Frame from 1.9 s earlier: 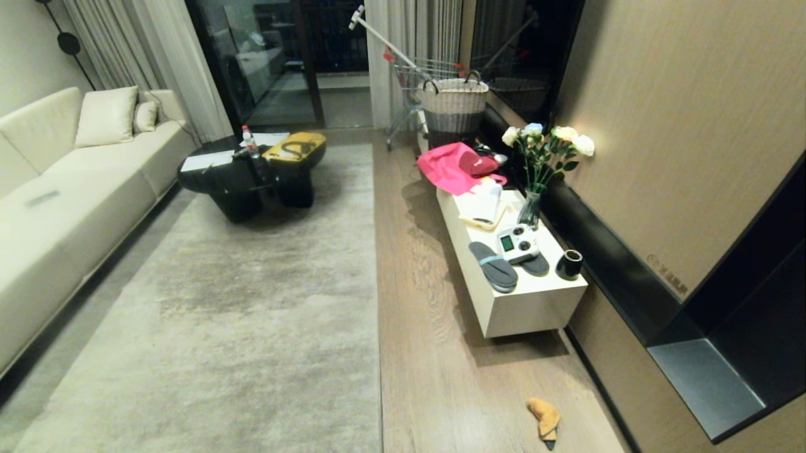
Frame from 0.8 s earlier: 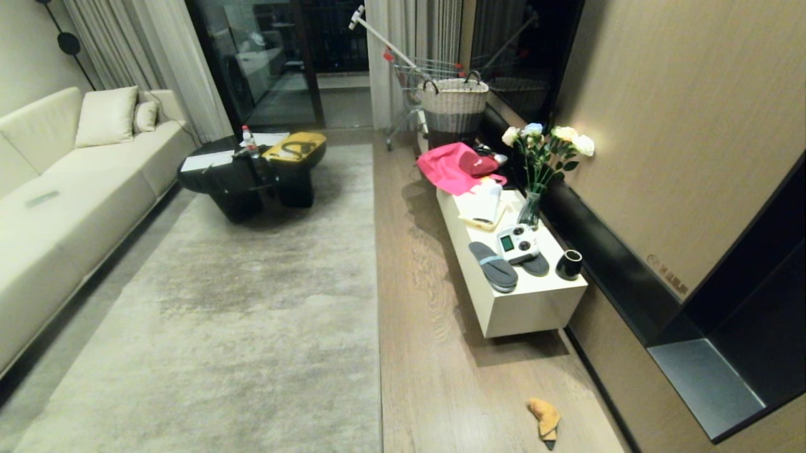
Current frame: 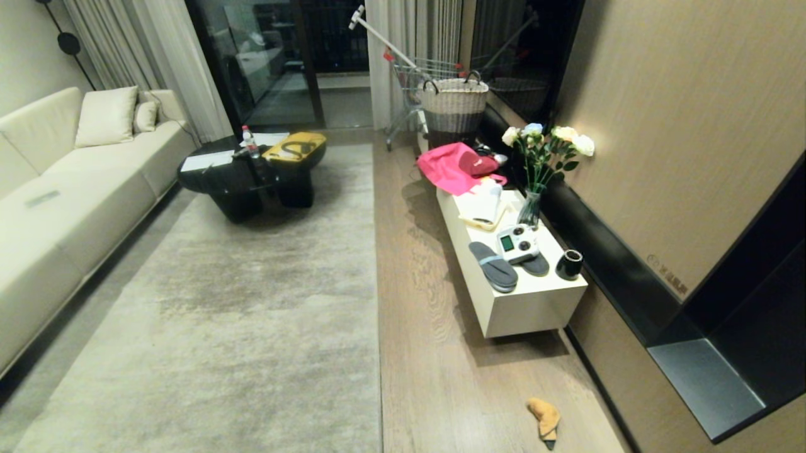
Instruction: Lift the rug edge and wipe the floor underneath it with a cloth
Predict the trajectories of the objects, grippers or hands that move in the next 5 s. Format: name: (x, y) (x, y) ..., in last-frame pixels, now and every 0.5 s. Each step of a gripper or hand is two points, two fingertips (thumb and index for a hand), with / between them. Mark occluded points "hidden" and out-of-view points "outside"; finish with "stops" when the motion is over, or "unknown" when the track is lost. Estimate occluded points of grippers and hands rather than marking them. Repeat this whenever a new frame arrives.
orange cloth: (545, 420) (545, 420) (545, 420) (545, 420) (545, 420) (546, 418) (549, 414) (552, 410) (557, 402) (563, 392) (571, 382)
white drawer: (424, 146) (424, 146) (424, 146) (424, 146) (424, 146) (424, 144) (425, 139) (425, 133) (427, 125) (428, 115) (428, 107)
hand on the left: outside outside outside outside (217, 108)/(214, 115) outside outside (419, 101)/(424, 103) (418, 97)/(423, 98) (419, 88)/(425, 88) (418, 79)/(424, 79)
hand on the right: outside outside outside outside (346, 117)/(353, 121) (379, 112)/(384, 114) (398, 107)/(404, 108) (416, 105)/(420, 108) (415, 102)/(420, 105) (416, 92)/(422, 93) (416, 83)/(422, 83)

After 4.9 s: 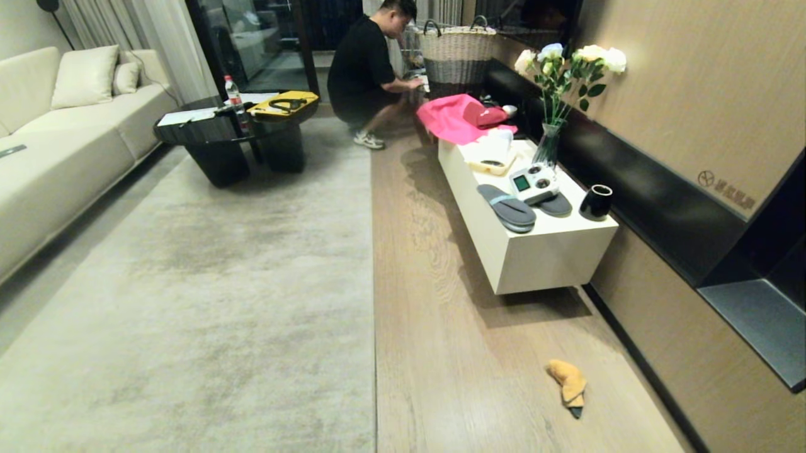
orange cloth: (569, 384) (574, 377) (575, 376) (575, 375) (576, 375) (576, 375) (576, 375) (577, 367) (578, 357) (581, 341) (585, 322)
white drawer: (428, 108) (427, 104) (422, 104) (417, 104) (414, 104) (414, 104) (414, 104) (414, 90) (413, 73) (412, 39) (411, 15)
hand on the left: (418, 81)/(424, 81) (418, 76)/(424, 75) (411, 73)/(416, 73) (403, 69)/(407, 71) (403, 73)/(407, 76) (407, 76)/(412, 77) (410, 80)/(415, 81) (409, 60)/(414, 61) (406, 35)/(411, 37) outside outside
hand on the right: (416, 84)/(422, 84) (416, 80)/(422, 78) (415, 78)/(420, 79) (414, 77)/(418, 79) (412, 81)/(416, 85) (413, 84)/(415, 89) (411, 85)/(416, 88) (410, 61)/(415, 62) (408, 33)/(413, 32) outside outside

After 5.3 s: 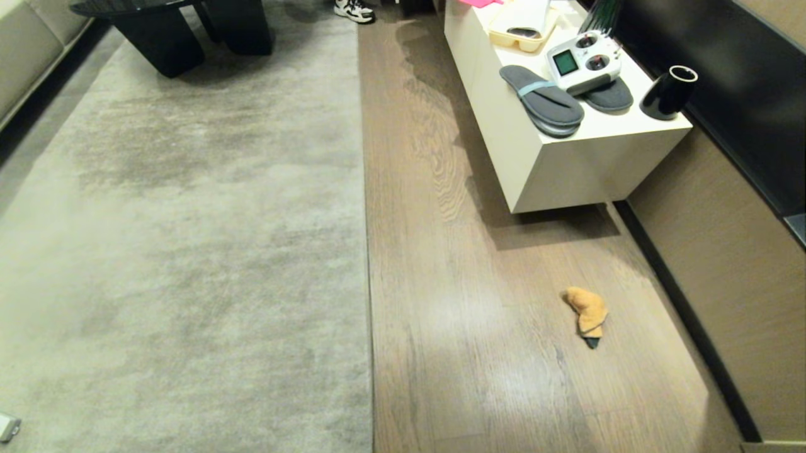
orange cloth: (588, 312) (595, 296) (604, 278) (617, 262) (630, 244) (649, 227) (672, 209) (696, 194) (715, 183) (730, 174) (730, 174)

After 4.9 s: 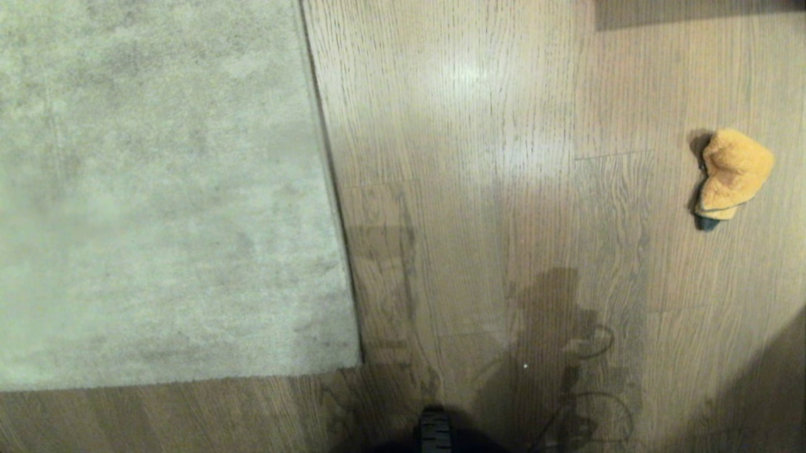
robot's right gripper: outside outside outside outside outside outside (801, 360)/(803, 360) (764, 271)/(765, 271) (739, 225)/(764, 226) (746, 200)/outside (751, 177)/outside

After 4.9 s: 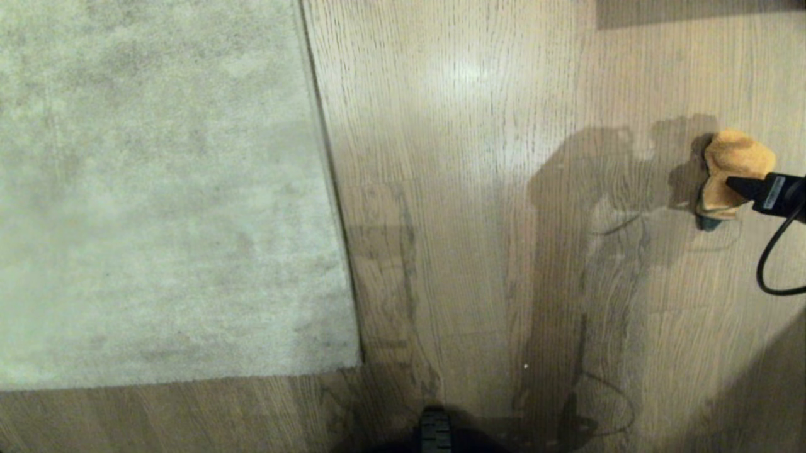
orange cloth: (732, 174) (738, 169) (735, 167) (731, 165) (728, 166) (728, 168) (732, 172) (748, 172) (768, 164) (785, 152) (797, 146)
robot's right gripper: (748, 181)/outside (764, 163)/outside (762, 161)/outside (741, 159)/(799, 188) (732, 160)/(788, 188) (731, 162)/(768, 181) (747, 173)/(754, 176) (768, 169)/(775, 172) (797, 163)/(805, 167) outside outside

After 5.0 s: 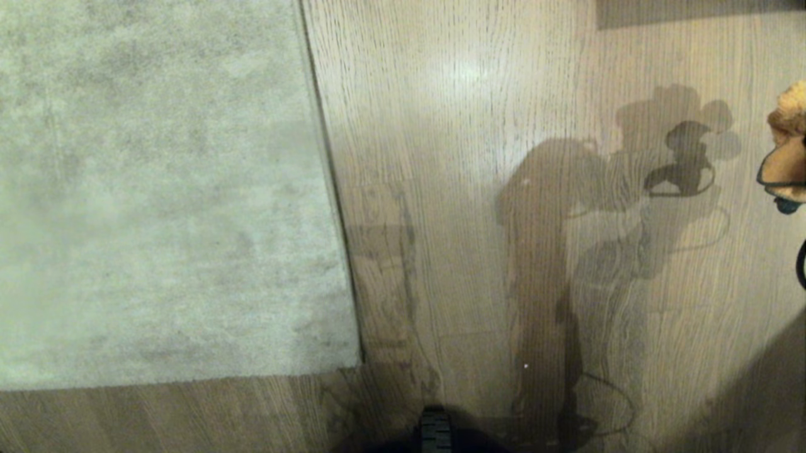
orange cloth: (797, 146) (793, 183) (797, 257) (801, 365) (800, 422) (802, 435) stops

